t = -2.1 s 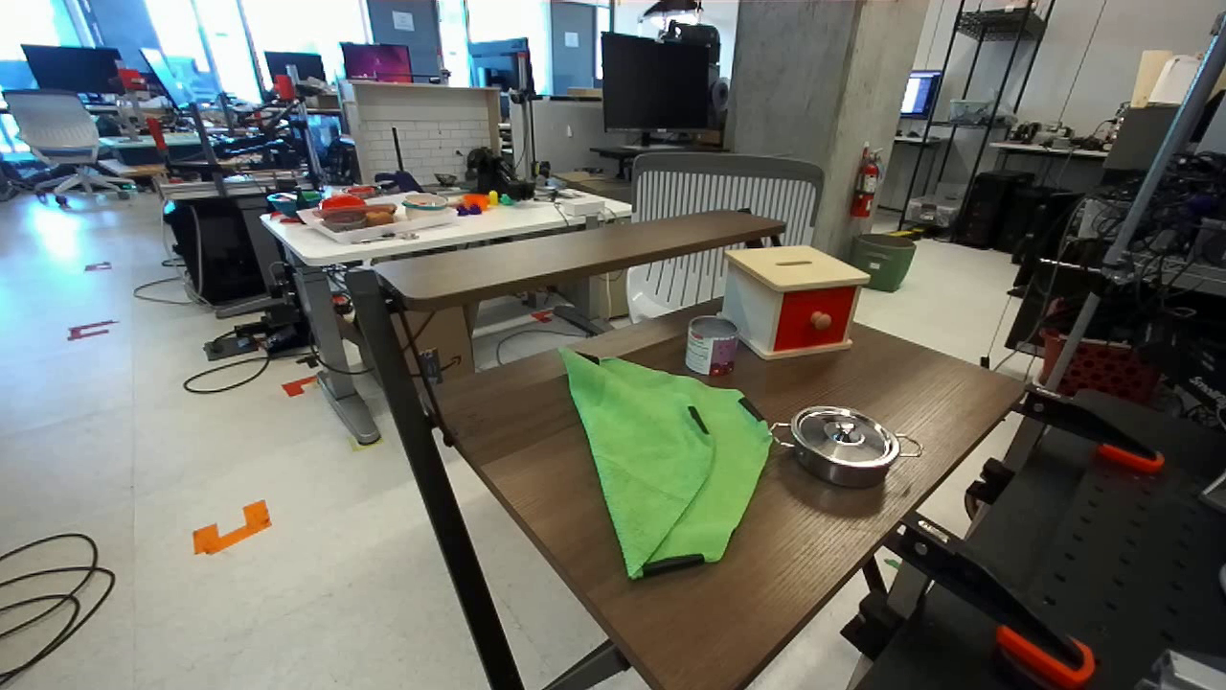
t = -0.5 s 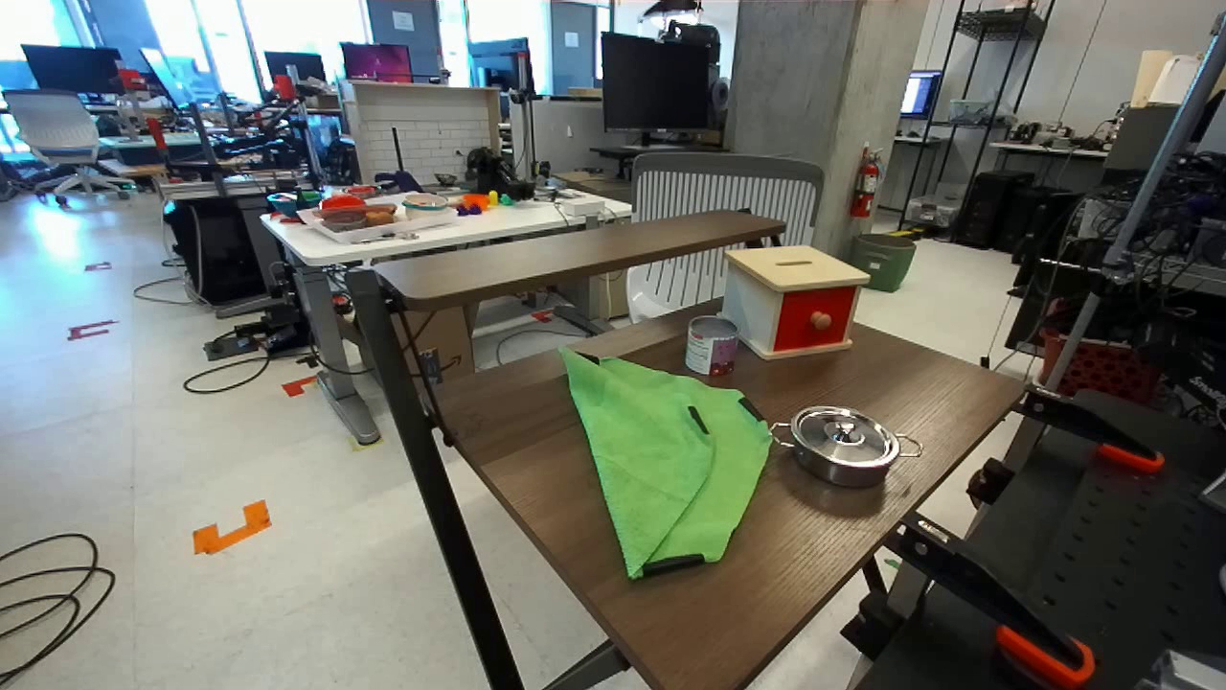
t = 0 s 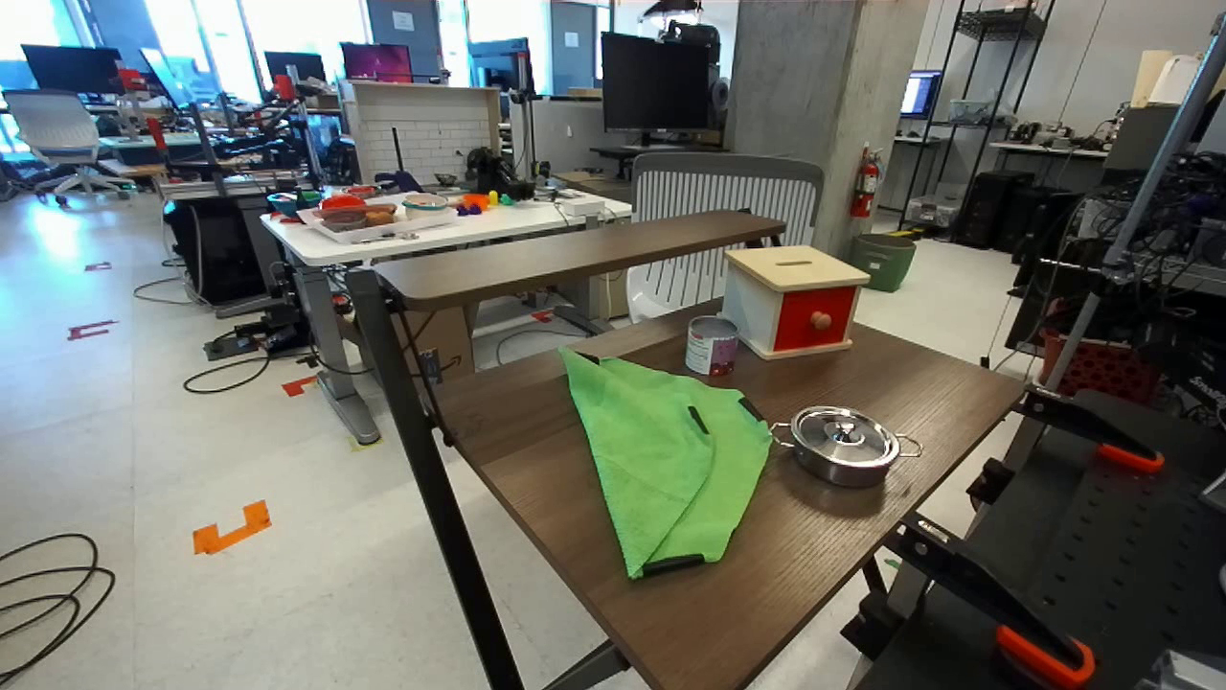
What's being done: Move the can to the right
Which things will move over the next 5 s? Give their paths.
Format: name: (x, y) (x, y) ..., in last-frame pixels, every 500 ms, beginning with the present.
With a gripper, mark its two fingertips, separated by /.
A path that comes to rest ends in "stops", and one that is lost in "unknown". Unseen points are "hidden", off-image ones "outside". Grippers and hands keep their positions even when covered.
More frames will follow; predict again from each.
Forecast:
gripper: outside outside outside (902, 60)/(799, 22) (823, 168)/(726, 150) (804, 198)/(716, 183) (790, 248)/(708, 238) (785, 294)/(708, 287) (767, 309)/(697, 300) (752, 329)/(684, 321) (750, 329)/(684, 321)

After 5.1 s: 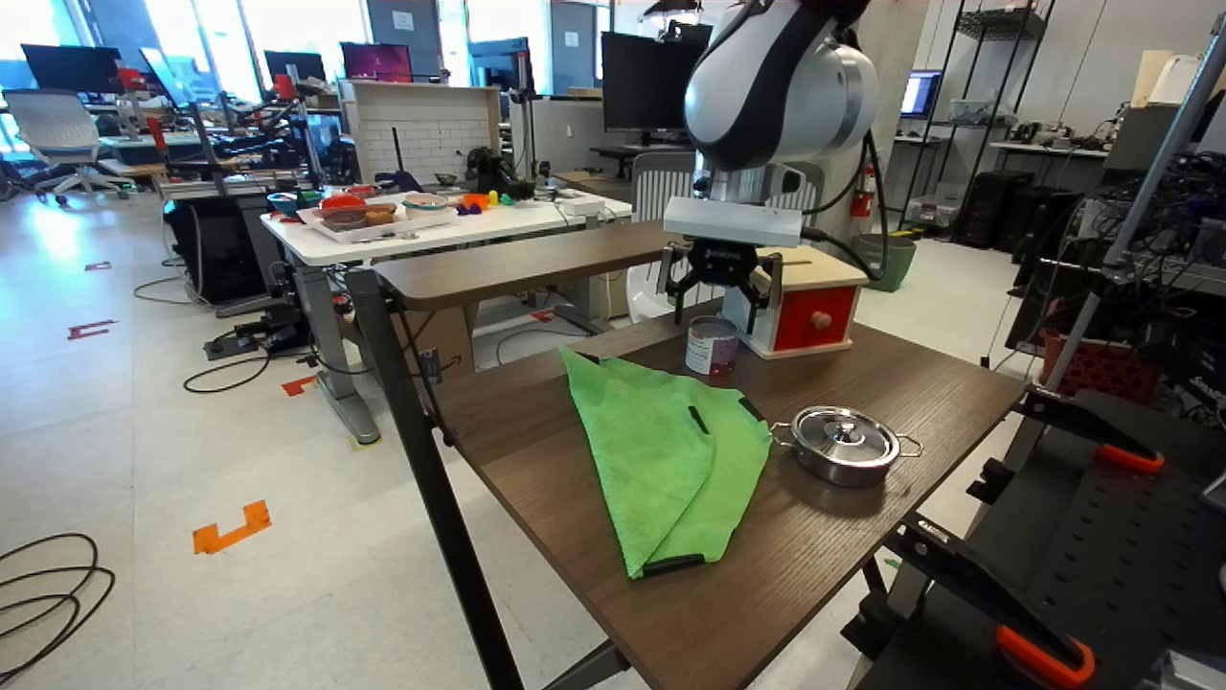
small can with white and red label: (711, 345) (705, 345) (706, 338) (753, 304) (873, 269) (951, 274) (966, 297) (960, 322) (962, 343) stops
gripper: (748, 331)/(682, 323) (735, 343)/(681, 336) (731, 339)/(683, 333) (771, 306)/(717, 300) (906, 266)/(843, 260) (995, 274)/(932, 264) (1001, 317)/(939, 307) (987, 331)/(929, 320) (993, 346)/(937, 336) (1000, 350)/(938, 340) (1003, 337)/(929, 326)

